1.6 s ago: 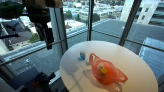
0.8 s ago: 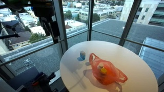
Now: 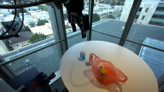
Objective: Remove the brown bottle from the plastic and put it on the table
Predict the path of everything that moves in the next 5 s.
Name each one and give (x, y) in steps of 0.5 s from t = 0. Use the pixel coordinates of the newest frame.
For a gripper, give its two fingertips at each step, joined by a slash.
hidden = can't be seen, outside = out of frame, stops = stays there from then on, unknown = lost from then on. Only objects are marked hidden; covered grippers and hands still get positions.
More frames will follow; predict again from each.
brown bottle with yellow cap: (103, 74) (103, 74) (103, 74) (103, 74) (103, 74) (103, 74) (103, 74) (103, 74) (103, 74) (105, 72) (106, 68)
gripper: (84, 38)/(75, 32) (99, 50)/(90, 42) (104, 56)/(94, 47) (107, 57)/(97, 49) (110, 67)/(100, 58) (112, 75)/(102, 66) (112, 73)/(101, 66) (110, 73)/(99, 67) (107, 75)/(100, 70) (109, 72)/(103, 69) (111, 67)/(105, 64)

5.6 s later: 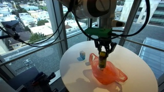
brown bottle with yellow cap: (102, 60) (103, 70) (103, 79) (104, 87) stops
red plastic bag: (107, 72) (107, 72) (107, 73) (107, 74) stops
gripper: (107, 58)/(100, 55) (97, 54)/(91, 51) (96, 55)/(87, 51) (101, 62)/(91, 55) (112, 77)/(103, 65) (112, 87)/(107, 74) outside/(108, 80) outside/(107, 83) outside/(107, 85) outside/(108, 88) outside/(108, 88)

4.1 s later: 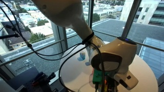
brown bottle with yellow cap: (104, 87) (103, 87) (103, 87) (103, 87) (102, 87) (102, 84) (102, 81) (103, 78) (96, 70) (88, 63) (83, 60)
gripper: outside/(107, 86) outside/(108, 88) outside/(108, 87) outside/(106, 85) outside/(105, 87) (103, 90)/(105, 83) (102, 86)/(104, 79) (106, 84)/(106, 77) (99, 75)/(99, 69) (91, 66)/(91, 61) (86, 62)/(85, 58)

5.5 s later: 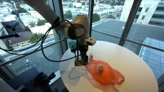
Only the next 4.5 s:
brown bottle with yellow cap: (81, 63) (82, 65) (80, 64) (77, 63) (75, 63) (76, 66) stops
gripper: (85, 65)/(83, 61) (85, 67)/(83, 63) (84, 67)/(82, 63) (80, 63)/(78, 60) (79, 65)/(76, 62) (79, 67)/(77, 64) (81, 66)/(76, 61) (80, 63)/(75, 58) (80, 60)/(74, 55) (82, 52)/(76, 47)

